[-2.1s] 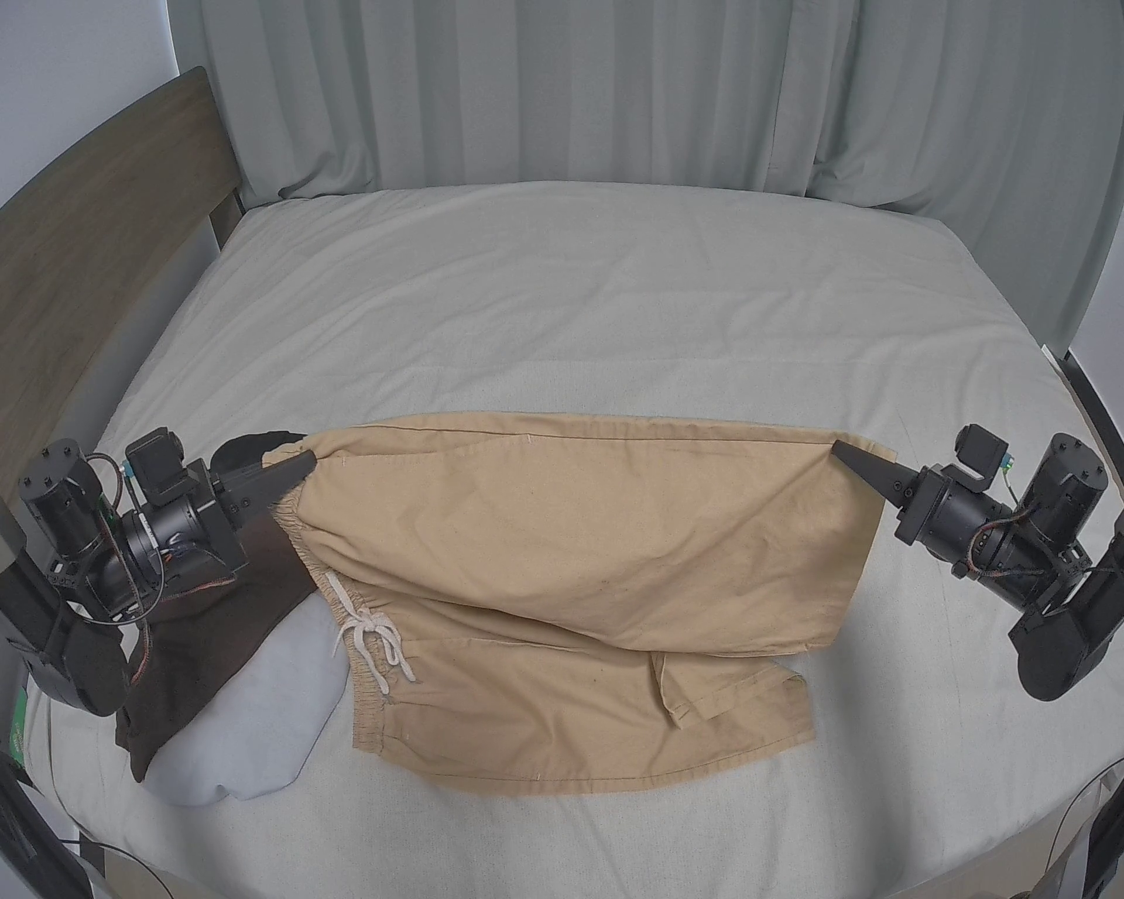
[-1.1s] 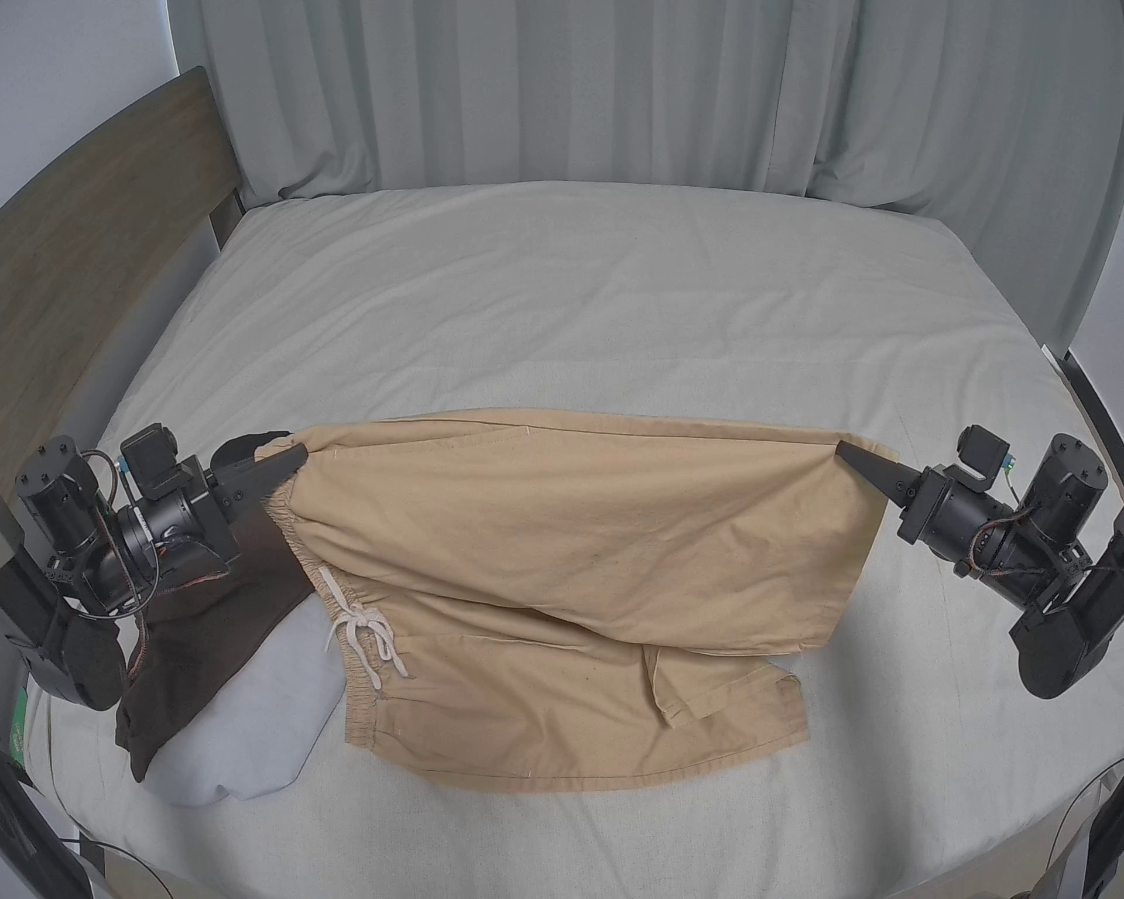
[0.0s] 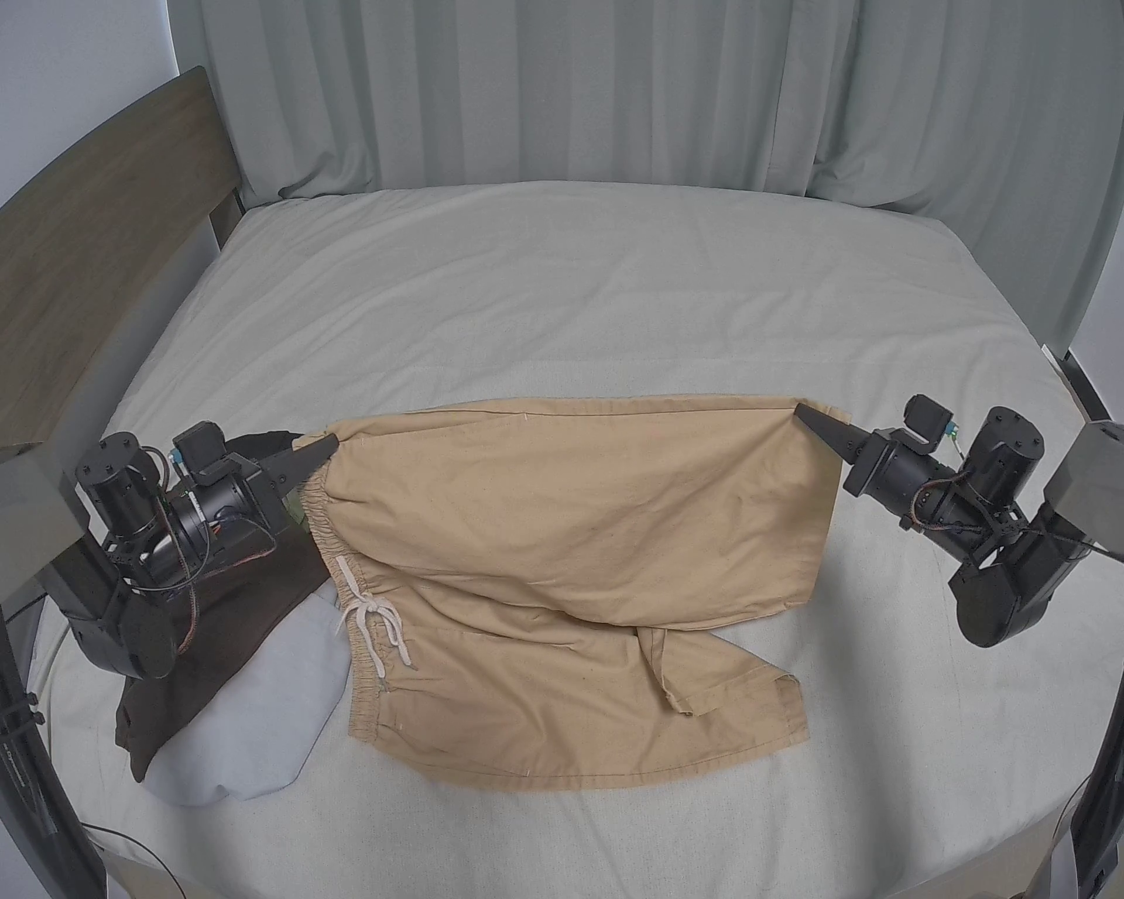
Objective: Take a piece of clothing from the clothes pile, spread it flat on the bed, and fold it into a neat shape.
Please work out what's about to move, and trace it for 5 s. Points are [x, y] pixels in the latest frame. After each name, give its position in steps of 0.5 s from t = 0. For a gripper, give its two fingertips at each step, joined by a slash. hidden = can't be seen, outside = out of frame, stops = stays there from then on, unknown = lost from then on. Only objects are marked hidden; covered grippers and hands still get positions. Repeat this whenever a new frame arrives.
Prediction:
tan drawstring shorts: [567, 583] [571, 581] [571, 578] [571, 577] [564, 597] [561, 612] stops
robot's left gripper: [332, 442]/[335, 443] [357, 438]/[360, 438] [368, 440]/[370, 440] [368, 436]/[371, 436] [358, 441]/[387, 433] [359, 477]/[400, 463] [319, 497]/[367, 497] [304, 491]/[347, 530] [320, 498]/[367, 562] [329, 507]/[376, 573] [330, 507]/[377, 573]
robot's right gripper: [800, 406]/[802, 406] [780, 395]/[782, 395] [765, 390]/[767, 391] [756, 389]/[758, 389] [746, 382]/[762, 385] [723, 459]/[765, 456] [708, 578]/[755, 548] [703, 654]/[750, 613] [676, 699]/[723, 654] [653, 708]/[703, 666] [655, 697]/[685, 674]

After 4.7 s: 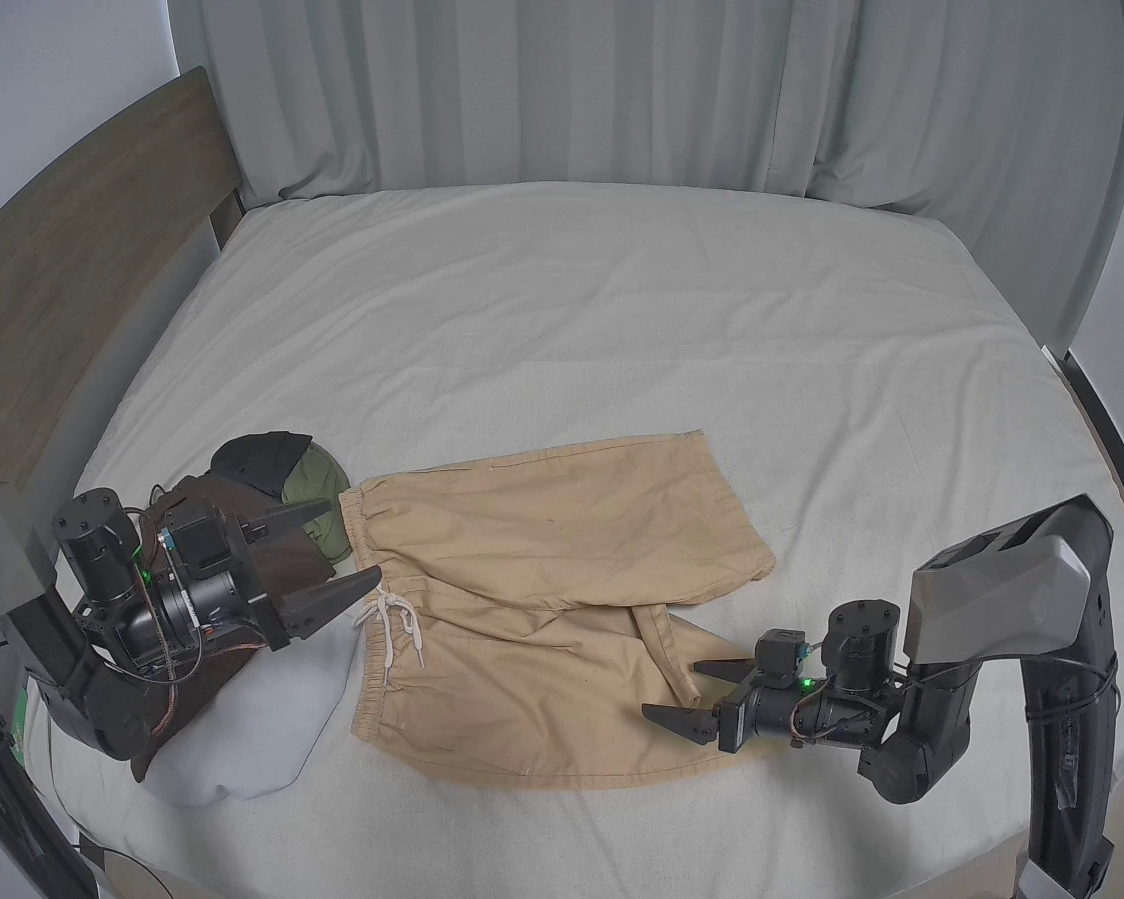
robot's left gripper: [330, 507]/[377, 573] [331, 507]/[377, 573] [335, 510]/[381, 577] [337, 510]/[383, 577] [336, 510]/[382, 575] [336, 510]/[382, 575] [336, 511]/[383, 576] [334, 531]/[380, 595] [326, 552]/[369, 615] [315, 567]/[356, 617] [308, 614]/[345, 656]
robot's right gripper: [645, 703]/[696, 663] [674, 686]/[677, 683] [726, 631]/[729, 630] [748, 599]/[751, 598] [760, 585]/[762, 584] [769, 570]/[771, 569] [760, 569]/[788, 558] [759, 562]/[811, 538] [735, 576]/[788, 541] stops

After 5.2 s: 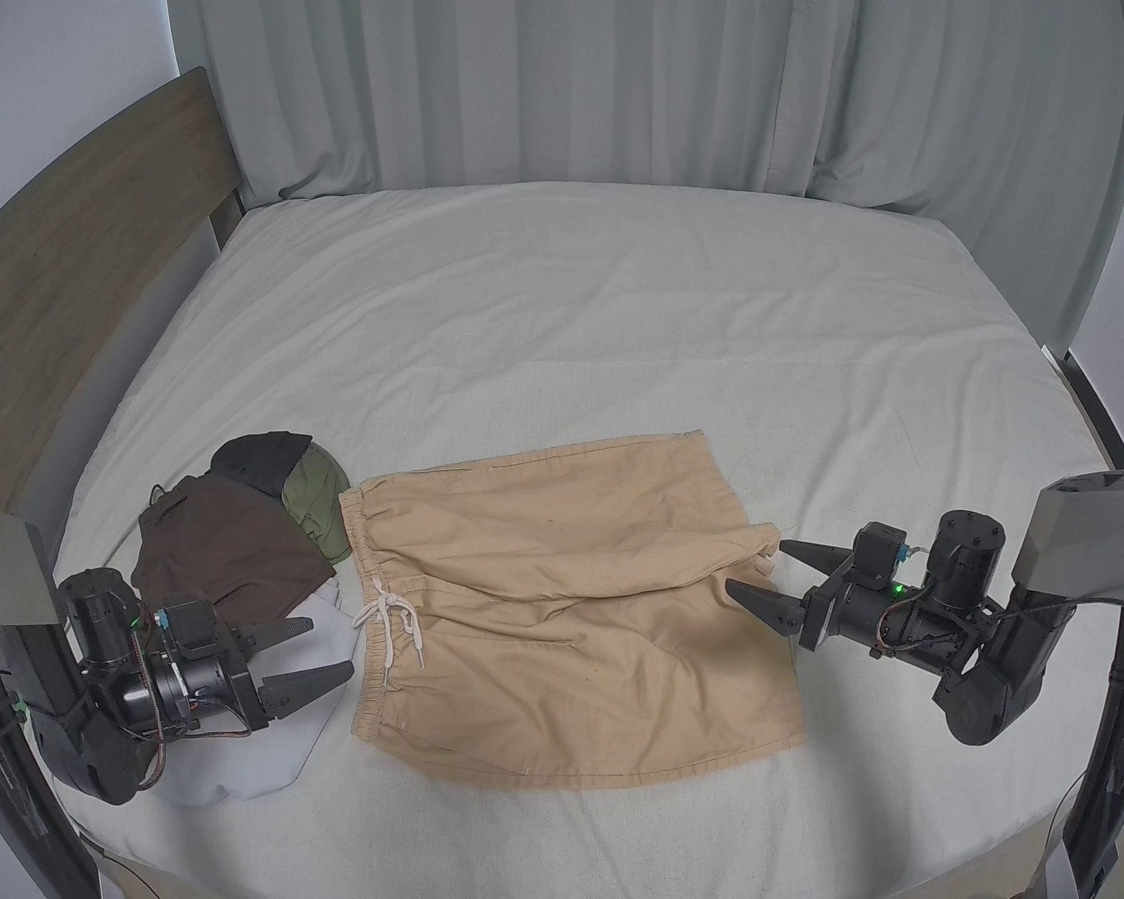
robot's left gripper: [311, 625]/[349, 669] [324, 663]/[363, 706] [333, 687]/[371, 724] [340, 705]/[377, 736] [349, 722]/[383, 736] [361, 721]/[399, 731] [379, 727]/[383, 728] stops
robot's right gripper: [730, 579]/[783, 542] [729, 582]/[782, 545] [729, 583]/[782, 546] [728, 582]/[781, 544] [728, 583]/[781, 546] [728, 583]/[781, 545] [729, 585]/[782, 548] [744, 632]/[796, 597] [756, 703]/[807, 670] [770, 726]/[820, 699] [765, 742]/[810, 719]

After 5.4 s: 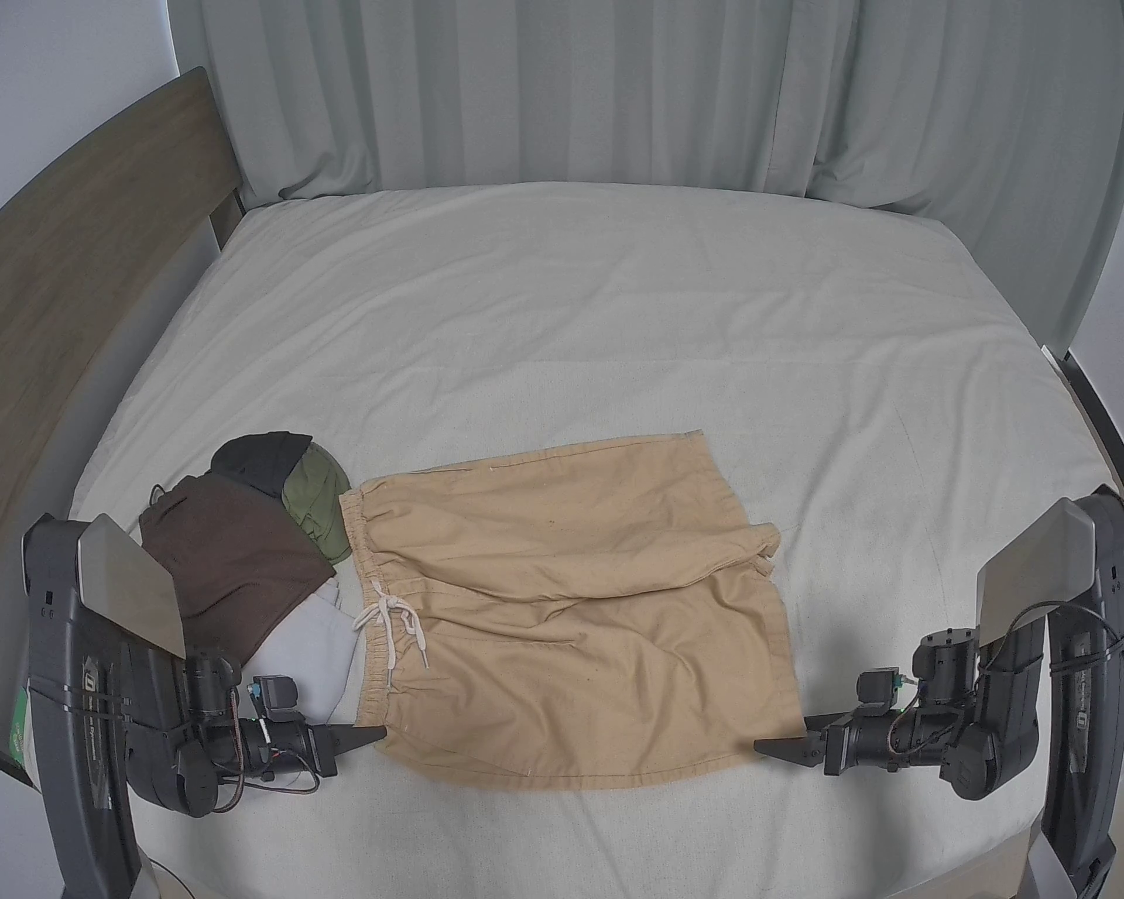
tan drawstring shorts: [571, 615] [571, 615] [573, 618] [576, 624] [578, 633] [578, 643] [578, 643] [578, 644] [576, 640] stops
robot's left gripper: [382, 733]/[385, 734] [382, 732]/[385, 734] [382, 739]/[385, 740] [379, 750]/[382, 751] [372, 763]/[375, 764] [367, 784]/[370, 786] [368, 794]/[371, 797] [368, 779]/[371, 781] [370, 745]/[372, 747] [369, 735]/[371, 737] [363, 710]/[366, 711]
robot's right gripper: [757, 742]/[797, 722] [773, 730]/[780, 726] [778, 732]/[780, 731] [789, 757]/[792, 755] [794, 771]/[796, 769] [795, 776]/[798, 774] [801, 793]/[803, 790] [797, 755]/[800, 752] [789, 721]/[791, 719] [792, 703]/[794, 701] [799, 697]/[801, 694]

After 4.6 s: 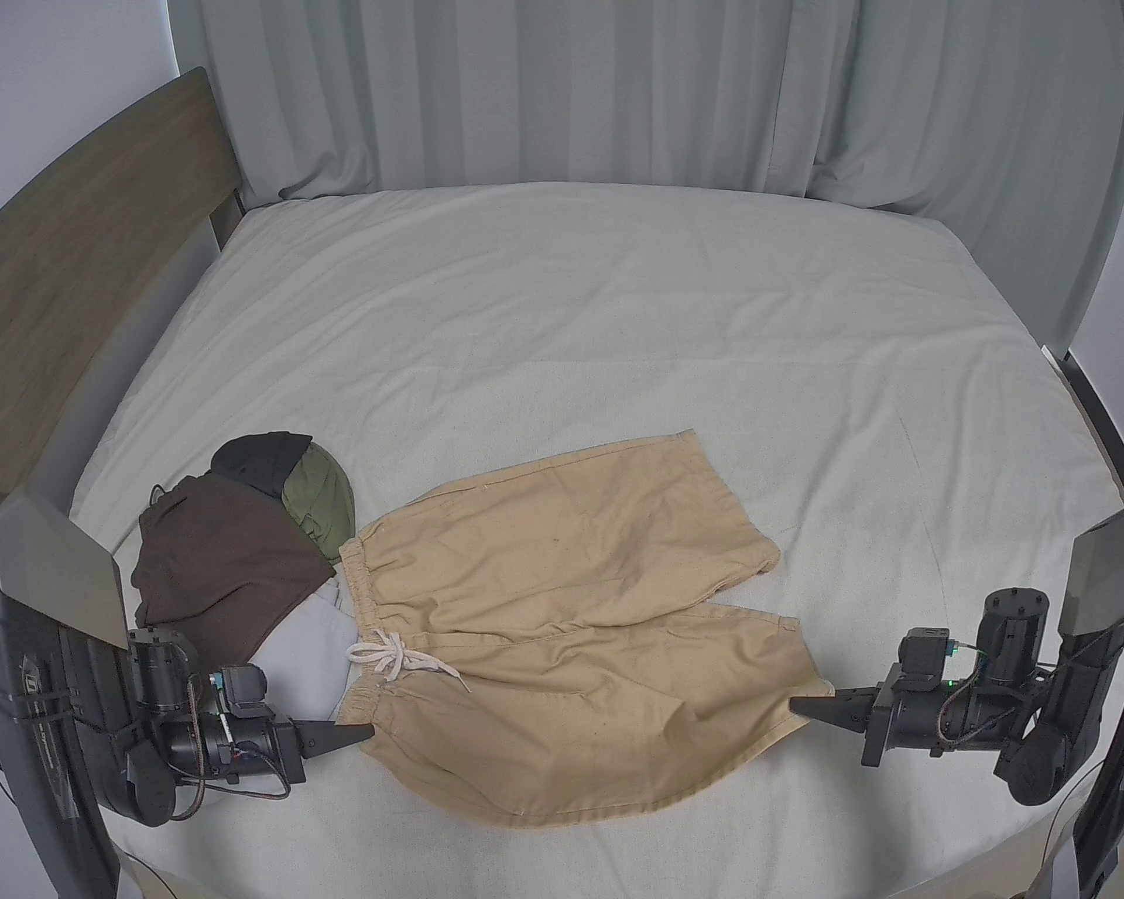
tan drawstring shorts: [576, 636] [578, 630] [573, 623] [567, 606] [562, 587] [561, 573] [562, 560] [560, 551] stops
robot's left gripper: [368, 731]/[371, 733] [363, 707]/[365, 708] [360, 691]/[362, 691] [348, 661]/[350, 661] [339, 645]/[341, 645] [332, 630]/[334, 631] [327, 619]/[329, 619] [321, 595]/[324, 594] [325, 578]/[327, 576] [332, 572]/[335, 570] [334, 566]/[336, 564]
robot's right gripper: [793, 700]/[795, 697] [801, 697]/[803, 694] [809, 683]/[811, 680] [809, 647]/[811, 644] [802, 581]/[803, 579] [771, 522]/[773, 520] [763, 476]/[765, 475] [762, 443]/[764, 443] [748, 438]/[750, 437] [731, 430]/[733, 430] [725, 429]/[727, 429]

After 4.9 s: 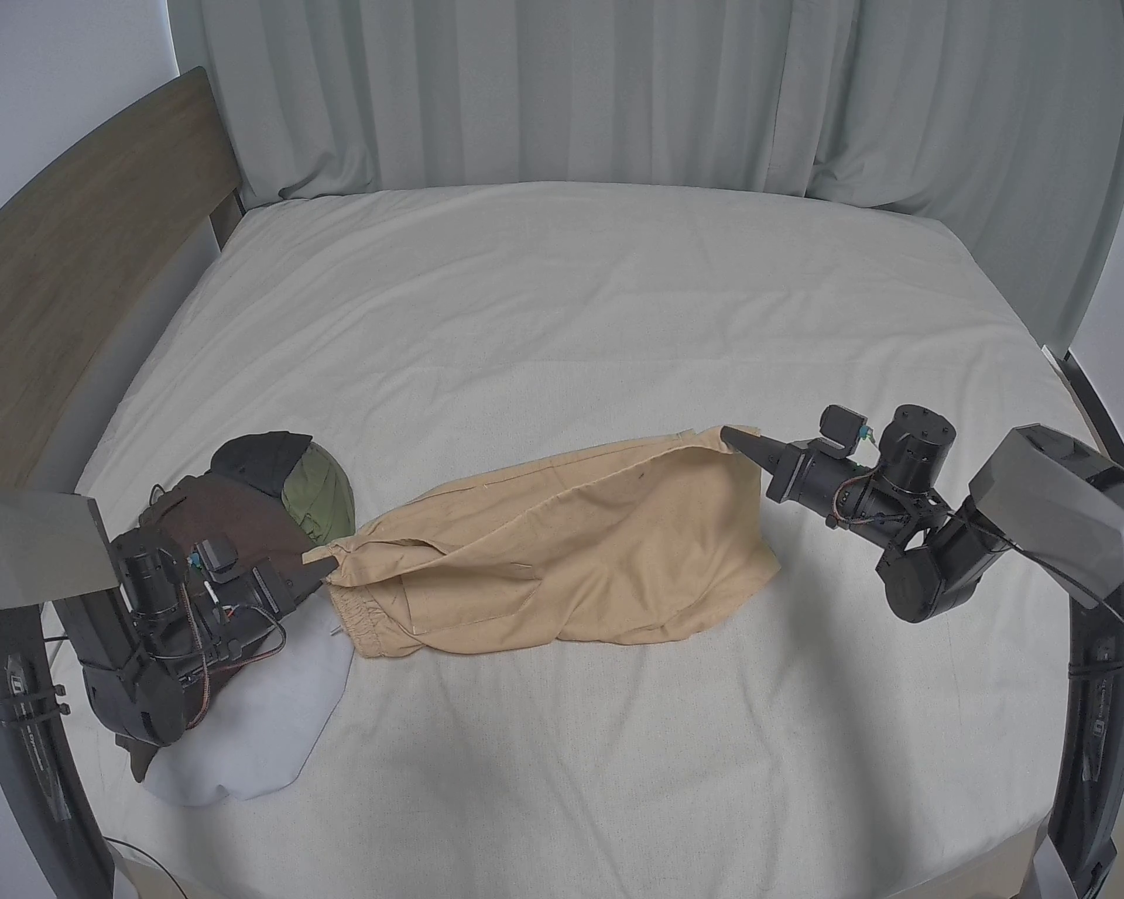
robot's left gripper: [333, 566]/[335, 564] [341, 568]/[344, 566] [343, 565]/[345, 563] [320, 556]/[348, 520] [309, 517]/[335, 479] [292, 473]/[315, 435] [287, 442]/[313, 415] [300, 454]/[353, 478] [309, 473]/[374, 530] [316, 480]/[381, 537] [321, 490]/[386, 548]
robot's right gripper: [725, 429]/[728, 429] [722, 431]/[724, 431] [717, 434]/[719, 434] [692, 463]/[732, 458] [671, 504]/[715, 495] [662, 566]/[708, 555] [666, 607]/[713, 594] [667, 647]/[715, 634] [659, 636]/[708, 629] [632, 605]/[680, 611] [643, 598]/[674, 602]

